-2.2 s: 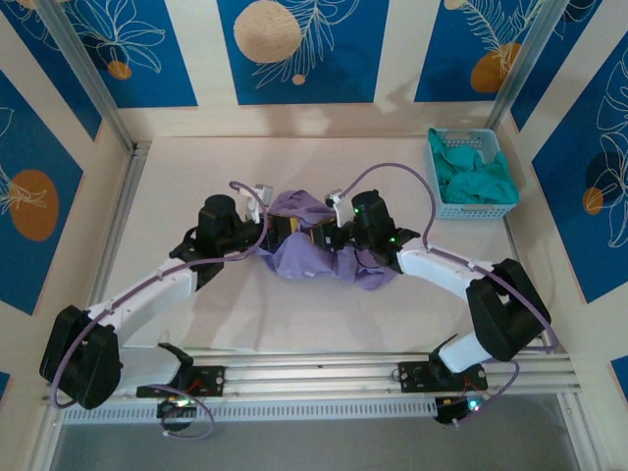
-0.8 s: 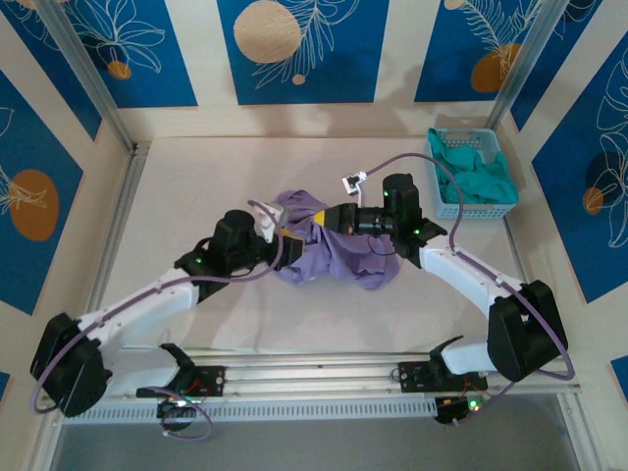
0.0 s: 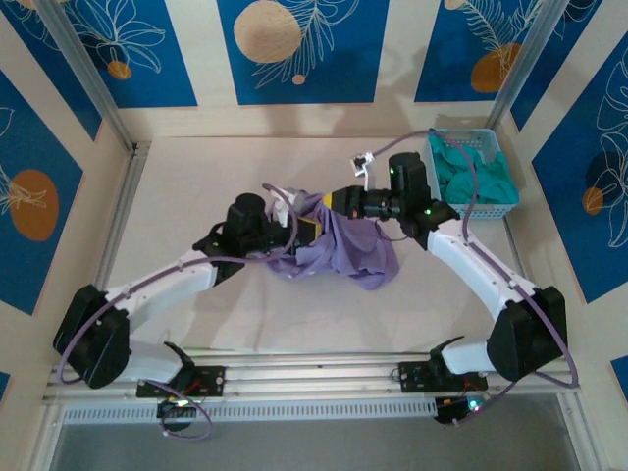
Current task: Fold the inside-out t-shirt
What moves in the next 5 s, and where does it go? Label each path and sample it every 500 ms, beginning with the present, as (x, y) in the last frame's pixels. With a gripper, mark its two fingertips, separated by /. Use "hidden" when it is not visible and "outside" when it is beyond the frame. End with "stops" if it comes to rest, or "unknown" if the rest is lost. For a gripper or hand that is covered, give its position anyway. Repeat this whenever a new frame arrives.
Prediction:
robot's left gripper: (319, 226)/(319, 226) (312, 215)/(312, 215) (307, 212)/(307, 212) (297, 209)/(297, 209) (270, 213)/(282, 215) (299, 230)/(304, 233) (303, 239)/(303, 239) (299, 241)/(300, 242) (272, 251)/(288, 260) (287, 229)/(300, 238) (311, 238)/(318, 243)
robot's right gripper: (324, 201)/(325, 201) (332, 208)/(336, 206) (320, 238)/(326, 232) (321, 233)/(321, 233) (304, 218)/(305, 218) (297, 218)/(297, 218) (328, 216)/(339, 213) (320, 223)/(321, 223) (328, 212)/(328, 212) (326, 219)/(327, 219) (326, 220)/(326, 219)

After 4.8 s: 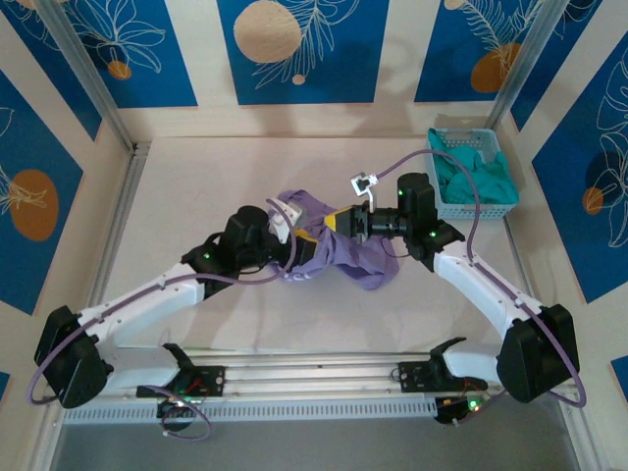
robot's left gripper: (308, 236)/(317, 243) (314, 234)/(315, 234) (299, 213)/(299, 213) (299, 215)/(299, 215) (295, 213)/(295, 213) (278, 211)/(281, 210) (276, 234)/(289, 238) (288, 223)/(293, 225) (289, 224)/(289, 224) (295, 225)/(295, 225) (296, 225)/(296, 225)
robot's right gripper: (326, 220)/(326, 219) (330, 221)/(330, 221) (338, 214)/(339, 214) (323, 246)/(332, 236) (312, 240)/(312, 240) (312, 237)/(313, 237) (311, 236)/(311, 235) (312, 236)/(312, 236) (325, 219)/(326, 219) (328, 231)/(336, 225) (308, 253)/(315, 242)

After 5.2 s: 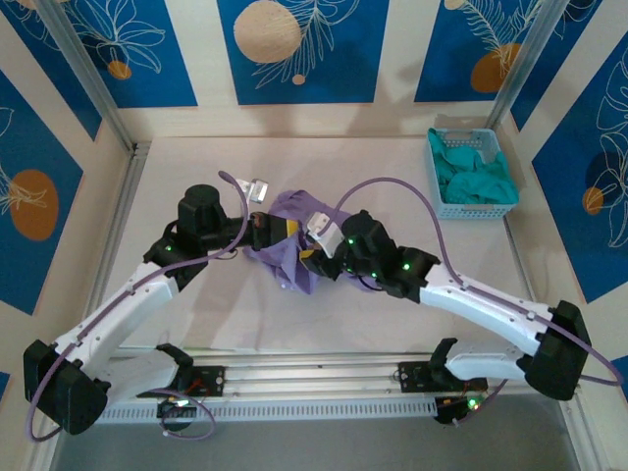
robot's left gripper: (295, 225)/(295, 225) (275, 221)/(275, 221) (257, 231)/(271, 235) (291, 235)/(299, 242) (305, 236)/(308, 239) (308, 232)/(308, 233) (316, 228)/(316, 228) (316, 227)/(316, 227) (325, 220)/(325, 220) (330, 218)/(330, 219) (318, 210)/(318, 210)
robot's right gripper: (303, 252)/(311, 241) (309, 240)/(310, 240) (305, 232)/(306, 231) (311, 237)/(312, 236) (315, 236)/(316, 235) (321, 232)/(324, 228) (310, 259)/(319, 250) (331, 229)/(334, 228) (332, 247)/(345, 240) (315, 252)/(336, 242) (333, 239)/(334, 238)

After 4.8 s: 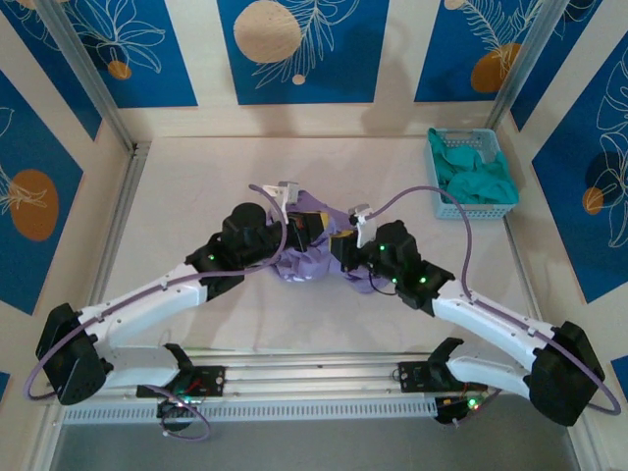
purple t-shirt: (322, 241) (320, 242) (323, 243) (322, 243) (322, 244) (325, 247) (330, 251) (328, 259) (326, 266) stops
robot's left gripper: (326, 216)/(326, 216) (313, 206)/(317, 206) (313, 227)/(321, 234) (322, 237)/(328, 247) (328, 241)/(328, 241) (323, 229)/(323, 229) (328, 261)/(328, 261) (347, 320)/(347, 320) (330, 298)/(336, 312) (267, 249)/(287, 252) (268, 248)/(275, 247)
robot's right gripper: (330, 236)/(332, 235) (334, 241)/(335, 241) (339, 241)/(339, 240) (341, 241)/(341, 240) (341, 241)/(341, 240) (344, 243)/(347, 238) (360, 238)/(373, 234) (362, 244)/(378, 245) (358, 253)/(374, 254) (345, 266)/(365, 266) (319, 238)/(341, 236)

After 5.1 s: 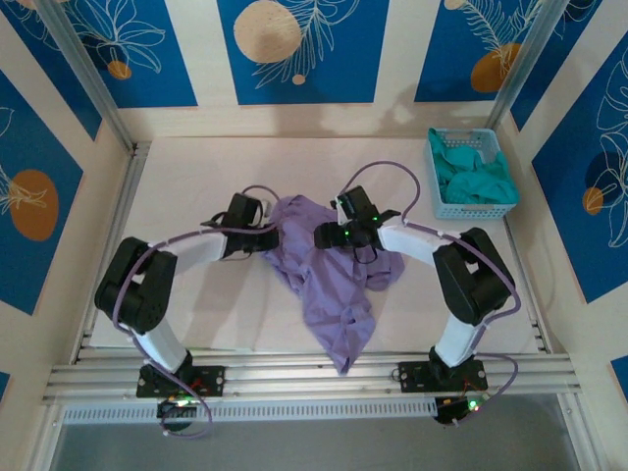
purple t-shirt: (331, 269) (296, 202) (300, 239) (302, 241) stops
robot's left gripper: (276, 239)/(276, 239) (290, 157)/(290, 157) (277, 256)/(296, 268) (288, 269)/(306, 272) (287, 251)/(287, 251) (250, 240)/(263, 241) (289, 255)/(308, 269) (312, 242)/(312, 242) (314, 246)/(314, 247) (311, 242)/(311, 242) (273, 226)/(286, 229)
robot's right gripper: (320, 238)/(342, 236) (365, 187)/(391, 187) (345, 224)/(369, 222) (326, 263)/(333, 262) (341, 247)/(342, 247) (336, 249)/(337, 249) (332, 243)/(332, 243) (348, 236)/(348, 236) (333, 249)/(348, 239) (320, 261)/(324, 258) (314, 253)/(315, 252)

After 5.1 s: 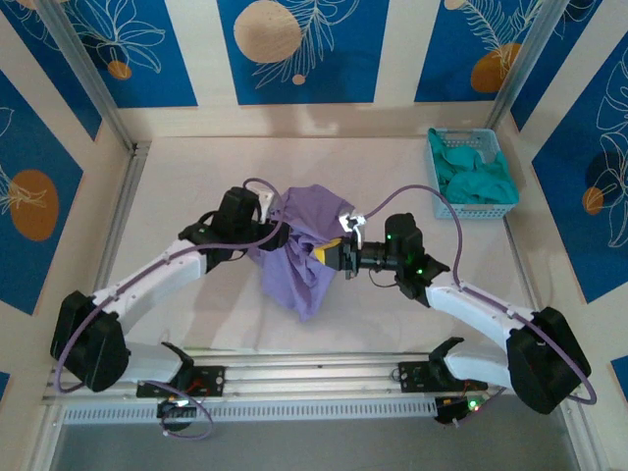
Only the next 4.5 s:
purple t-shirt: (299, 244) (298, 246) (298, 246) (300, 247) (307, 248) (309, 269) (305, 268) (302, 267) stops
robot's left gripper: (268, 226)/(284, 230) (272, 241)/(286, 248) (283, 248)/(299, 258) (291, 246)/(307, 255) (310, 240)/(310, 240) (314, 246)/(314, 247) (310, 243)/(310, 243) (309, 243)/(310, 243) (309, 243)/(310, 243) (294, 218)/(302, 222)
robot's right gripper: (315, 251)/(315, 251) (317, 249)/(317, 249) (319, 249)/(320, 248) (324, 249)/(325, 249) (337, 244)/(337, 244) (342, 232)/(346, 231) (352, 242)/(362, 233) (329, 252)/(332, 248) (323, 244)/(323, 244) (323, 237)/(323, 237)

